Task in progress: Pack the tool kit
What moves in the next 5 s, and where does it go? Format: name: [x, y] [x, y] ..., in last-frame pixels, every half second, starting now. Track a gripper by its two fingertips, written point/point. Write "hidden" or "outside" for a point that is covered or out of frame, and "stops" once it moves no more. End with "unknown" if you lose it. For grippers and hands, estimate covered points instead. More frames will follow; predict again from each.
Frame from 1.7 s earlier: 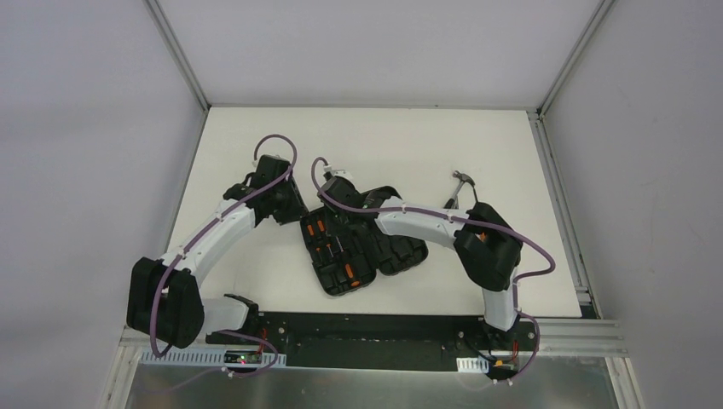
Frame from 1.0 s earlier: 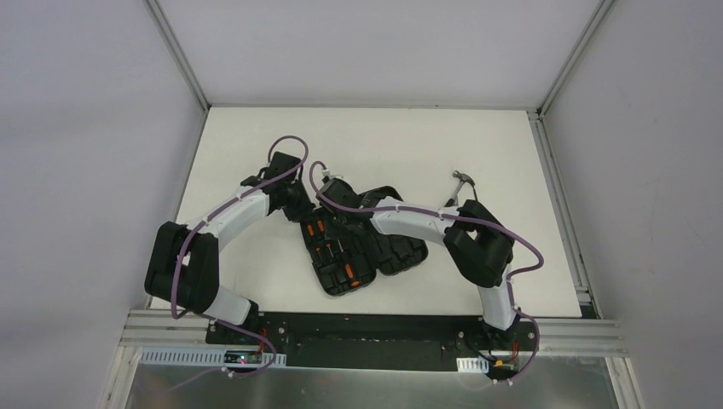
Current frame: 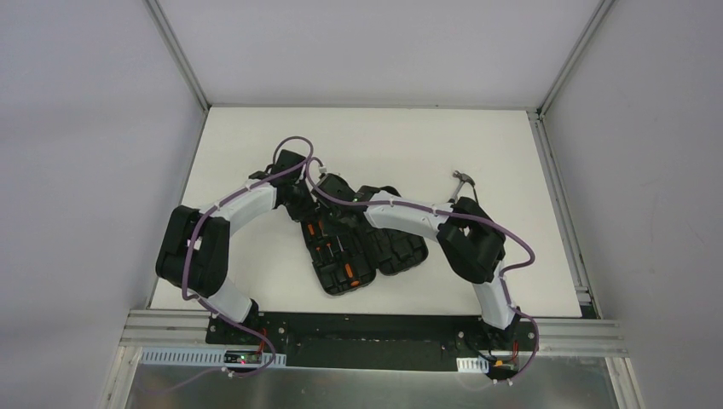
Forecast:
black tool case: [363, 241] [363, 241] [363, 241] [359, 240] [354, 240] [343, 240] stops
large orange-handled screwdriver: [480, 216] [480, 216] [480, 216] [480, 216] [480, 216] [480, 216] [480, 216] [481, 216] [488, 216] [476, 213] [421, 199]
robot's left gripper: [320, 218]/[320, 218] [318, 222]/[319, 222] [317, 220]/[319, 219] [291, 197]/[320, 187] [234, 187]/[272, 177] [220, 199]/[259, 189] [215, 199]/[254, 189] [217, 199]/[256, 189] [219, 200]/[258, 190] [225, 199]/[264, 192] [273, 202]/[306, 205]
robot's right gripper: [326, 235]/[326, 235] [328, 236]/[328, 236] [327, 235]/[327, 235] [347, 223]/[359, 222] [368, 243]/[382, 242] [343, 244]/[357, 244] [392, 202]/[413, 206] [473, 209]/[494, 222] [483, 222]/[490, 227] [473, 221]/[478, 224] [401, 197]/[405, 199]

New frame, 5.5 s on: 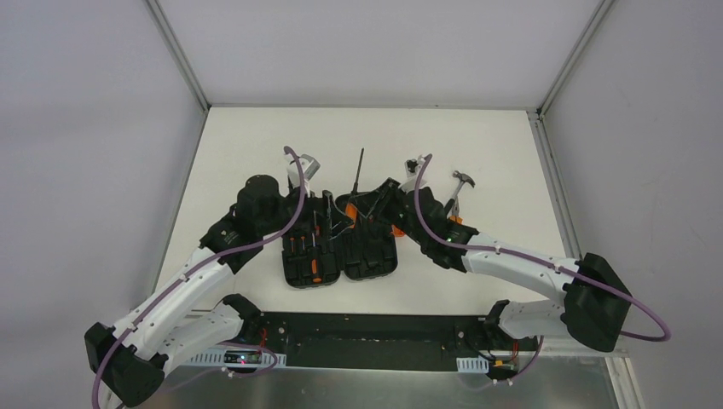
large orange-handled screwdriver: [356, 189] [351, 183] [344, 193] [330, 227] [333, 236] [334, 236] [334, 219] [331, 221] hidden hidden hidden
robot's left gripper: [329, 205]/[353, 218] [342, 209]/[347, 212] [324, 214]/[329, 220] [310, 226]/[313, 235] [313, 231]/[314, 241] [311, 228]/[313, 248] [280, 190]/[309, 212] [235, 190]/[274, 186] [235, 190]/[273, 185] [237, 190]/[275, 185] [241, 191]/[278, 187]
robot's right gripper: [351, 199]/[354, 200] [341, 196]/[344, 197] [349, 197]/[365, 196] [366, 220]/[386, 201] [339, 235]/[350, 220] [335, 244]/[336, 243] [343, 230]/[344, 229] [328, 222]/[329, 222] [328, 226]/[329, 226] [319, 226]/[330, 226] [322, 226]/[334, 225]

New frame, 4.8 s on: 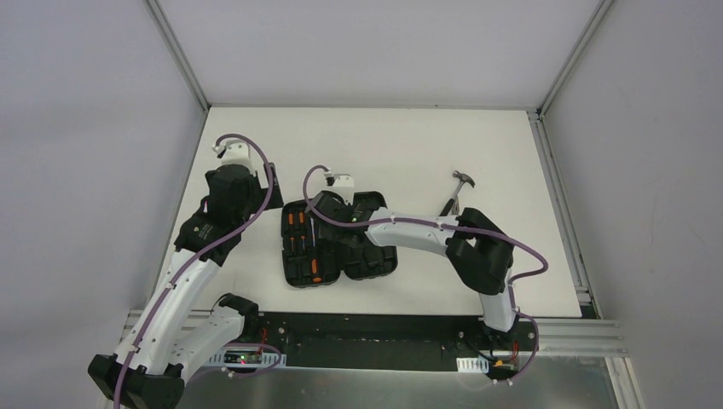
robot's left gripper: [239, 191]/[276, 186] [242, 191]/[279, 187] [244, 192]/[280, 188] [244, 192]/[281, 188] [244, 192]/[281, 188] [244, 192]/[281, 188] [247, 192]/[283, 189] [269, 198]/[301, 192] [282, 174]/[311, 166] [292, 185]/[319, 177] [278, 186]/[307, 179]
robot's right gripper: [324, 227]/[336, 227] [317, 228]/[330, 226] [321, 229]/[332, 226] [323, 227]/[339, 222] [321, 217]/[343, 213] [319, 221]/[340, 217] [323, 221]/[340, 217] [325, 213]/[335, 212] [324, 253]/[327, 252] [334, 264]/[334, 264] [332, 263]/[332, 263]

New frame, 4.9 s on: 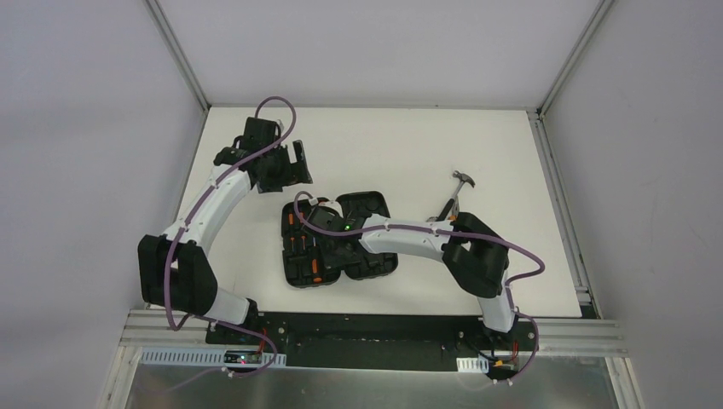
robot's left gripper: [282, 187]/[311, 179] [277, 188]/[306, 181] [301, 197]/[318, 193] [319, 200]/[326, 198] [323, 205]/[326, 205] [325, 205]/[326, 205] [328, 206]/[328, 206] [328, 207]/[329, 207] [328, 207]/[328, 207] [324, 211]/[325, 211] [311, 223]/[315, 222]
robot's right gripper: [332, 264]/[332, 264] [332, 257]/[332, 257] [333, 247]/[336, 247] [330, 240]/[333, 240] [330, 246]/[333, 246] [330, 248]/[330, 248] [332, 248]/[332, 248] [335, 250]/[335, 250] [336, 250]/[336, 250] [334, 249]/[337, 249] [346, 249]/[358, 246]

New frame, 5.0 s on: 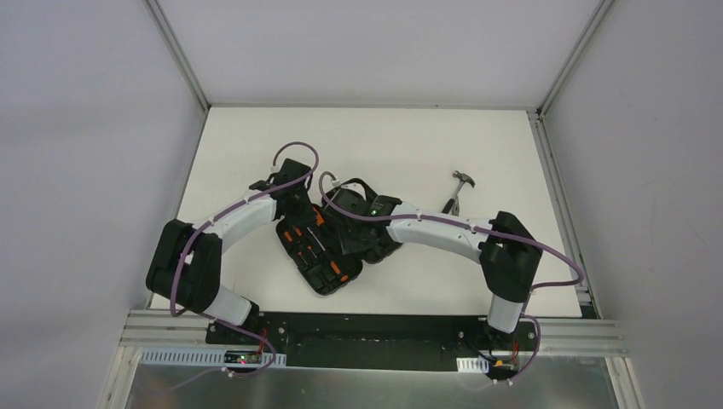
claw hammer with black handle: [452, 200] [452, 200] [452, 200] [452, 200] [452, 200] [452, 200] [450, 200] [436, 200] [408, 206] [396, 231] [389, 240]
robot's left gripper: [310, 223]/[315, 221] [301, 212]/[314, 208] [262, 201]/[294, 198] [246, 205]/[279, 203] [229, 205]/[266, 199] [229, 206]/[266, 200] [227, 206]/[264, 200] [228, 206]/[265, 200] [254, 204]/[288, 204] [310, 196]/[333, 195] [348, 200]/[362, 196]
robot's right gripper: [347, 249]/[358, 246] [365, 242]/[375, 240] [345, 259]/[354, 257] [353, 245]/[371, 242] [453, 205]/[474, 215] [456, 186]/[470, 194] [457, 181]/[461, 183] [446, 177]/[446, 177] [398, 182]/[399, 182] [371, 212]/[372, 211] [364, 221]/[365, 221]

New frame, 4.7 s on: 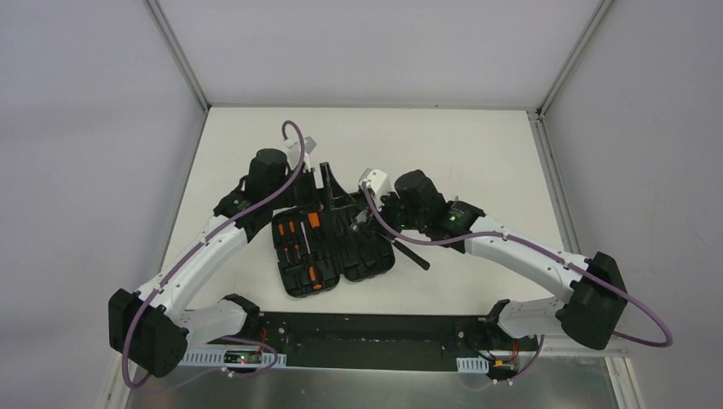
claw hammer with black handle: [391, 242] [388, 238] [379, 228] [363, 208] [362, 198] [360, 193] [364, 195] [365, 210] [355, 230] [355, 233] [356, 237]
robot's left gripper: [335, 202]/[354, 199] [358, 204]/[367, 200] [362, 209]/[364, 208] [324, 193]/[327, 192] [330, 187]/[333, 187] [327, 187]/[331, 188] [316, 187]/[328, 187] [257, 185]/[295, 185] [230, 209]/[270, 209] [225, 208]/[264, 206] [224, 208]/[264, 206]
robot's right gripper: [368, 223]/[369, 223] [363, 221]/[363, 220] [362, 220]/[364, 218] [363, 186]/[385, 188] [348, 170]/[359, 191] [331, 183]/[334, 200] [330, 190]/[330, 190] [348, 217]/[349, 218] [355, 261]/[355, 261] [358, 255]/[359, 255] [362, 262]/[363, 261]

